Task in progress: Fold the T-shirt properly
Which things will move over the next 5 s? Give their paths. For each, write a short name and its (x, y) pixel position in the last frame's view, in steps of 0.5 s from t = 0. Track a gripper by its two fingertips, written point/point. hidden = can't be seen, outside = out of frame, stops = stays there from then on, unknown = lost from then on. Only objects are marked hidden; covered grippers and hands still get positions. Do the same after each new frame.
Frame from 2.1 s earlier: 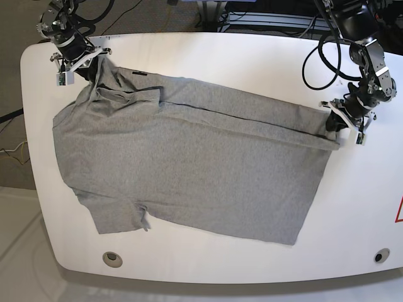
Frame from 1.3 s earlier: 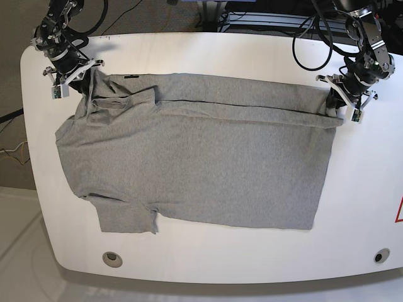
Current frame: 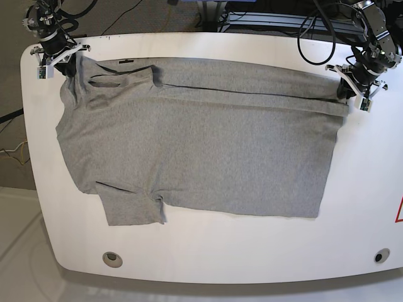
gray T-shirt: (196, 135) (198, 130) (199, 128) (199, 126) (201, 126) (200, 124) (197, 119) (200, 121) stops
robot's left gripper: (344, 96)/(343, 95) (345, 85)/(343, 84) (347, 79)/(346, 79) (348, 79)/(345, 78) (363, 83)/(339, 78) (368, 85)/(343, 76) (373, 89)/(348, 80) (381, 102)/(355, 95) (387, 118)/(360, 111) (396, 150)/(369, 144) (372, 162)/(347, 155)
robot's right gripper: (69, 73)/(67, 73) (69, 71)/(67, 71) (69, 66)/(68, 66) (69, 66)/(68, 66) (75, 66)/(61, 65) (72, 66)/(54, 65) (56, 61)/(37, 61) (50, 82)/(30, 81) (59, 98)/(38, 99) (58, 129)/(38, 131) (62, 154)/(43, 153)

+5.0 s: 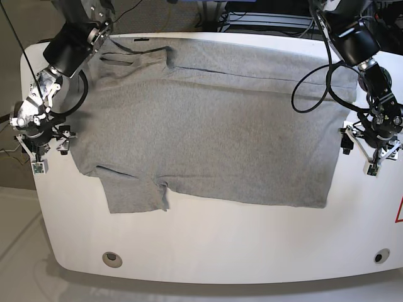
robot's left gripper: (372, 162)/(347, 155) (369, 157)/(345, 152) (365, 164)/(341, 158) (365, 175)/(340, 169) (356, 186)/(331, 178) (352, 183)/(328, 175) (352, 185)/(328, 177) (352, 185)/(328, 177) (348, 184)/(324, 179) (360, 195)/(337, 196) (347, 201)/(326, 204)
robot's right gripper: (62, 154)/(43, 153) (76, 162)/(58, 160) (79, 166)/(63, 161) (83, 163)/(67, 158) (89, 158)/(73, 154) (99, 156)/(81, 154) (102, 157)/(96, 156) (101, 157)/(100, 157) stops

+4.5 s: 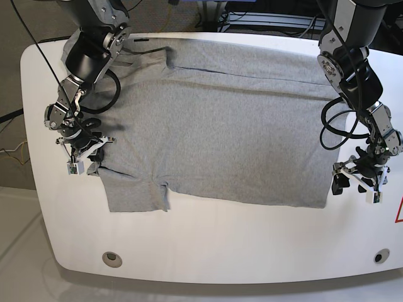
gray T-shirt: (201, 121) (201, 121) (201, 121) (201, 121) (201, 121) (201, 120) (205, 119) (212, 121) (223, 128) (224, 127) (224, 120)
robot's left gripper: (360, 195)/(337, 196) (347, 201)/(326, 204) (340, 196)/(320, 199) (336, 188)/(316, 191) (332, 186)/(312, 190) (305, 189)/(285, 190) (301, 184)/(300, 184) (313, 188)/(312, 188) (321, 203)/(320, 203) (321, 200)/(320, 200) (328, 181)/(326, 181)
robot's right gripper: (102, 156)/(100, 156) (102, 155)/(101, 155) (102, 155)/(100, 155) (102, 155)/(100, 155) (102, 155)/(100, 155) (102, 155)/(100, 154) (102, 154)/(100, 154) (109, 164)/(107, 164) (111, 167)/(110, 167) (101, 168)/(100, 168) (98, 156)/(97, 156)

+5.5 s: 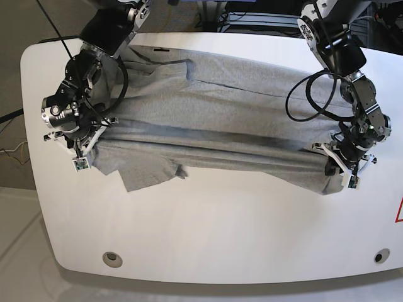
gray T-shirt: (222, 115) (217, 107) (213, 99) (208, 93) (203, 87) (201, 84) stops
robot's left gripper: (332, 177)/(331, 177) (345, 177)/(343, 177) (359, 163)/(357, 163) (358, 149)/(357, 149) (356, 139)/(355, 139) (350, 123)/(349, 122) (353, 124)/(351, 124) (387, 142)/(365, 138) (395, 152)/(368, 147) (373, 151)/(345, 143) (328, 131)/(328, 131)
robot's right gripper: (89, 145)/(88, 146) (82, 130)/(80, 130) (77, 102)/(76, 103) (78, 84)/(77, 85) (80, 73)/(79, 73) (84, 66)/(83, 67) (84, 68)/(83, 68) (88, 67)/(69, 72) (87, 70)/(67, 75) (80, 81)/(60, 85) (73, 74)/(71, 75)

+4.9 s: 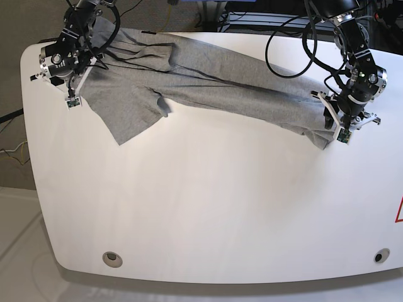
gray T-shirt: (198, 83) (198, 83) (195, 91) (196, 99) (197, 106) (198, 113) (199, 115) (198, 114) (199, 111) stops
robot's left gripper: (338, 135)/(326, 130) (316, 123)/(315, 123) (310, 121)/(310, 121) (311, 122)/(310, 121) (311, 124)/(310, 124) (324, 131)/(323, 131) (322, 131)/(322, 131) (318, 128)/(317, 128) (322, 122)/(321, 122) (340, 133)/(339, 133) (344, 143)/(342, 142)
robot's right gripper: (76, 76)/(66, 78) (86, 71)/(86, 71) (99, 72)/(98, 72) (102, 92)/(101, 93) (107, 108)/(107, 108) (105, 111)/(105, 111) (107, 111)/(107, 111) (108, 114)/(108, 114) (107, 112)/(107, 112) (107, 112)/(107, 112) (101, 111)/(98, 112)

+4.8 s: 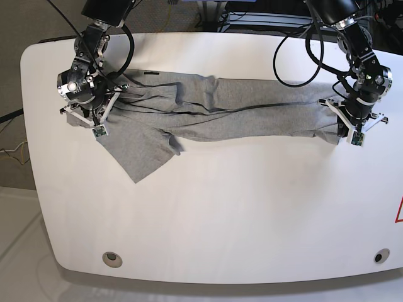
robot's left gripper: (341, 139)/(340, 139) (355, 144)/(337, 140) (363, 145)/(343, 140) (364, 144)/(343, 139) (367, 135)/(346, 130) (374, 131)/(354, 126) stops
robot's right gripper: (105, 112)/(104, 112) (105, 116)/(83, 123) (103, 118)/(81, 125) (105, 149)/(82, 155) (123, 161)/(103, 166) (132, 164)/(112, 167) (136, 166)/(118, 168) (139, 161)/(121, 163) (135, 159)/(134, 159) (132, 153)/(131, 153) (104, 143)/(103, 143)

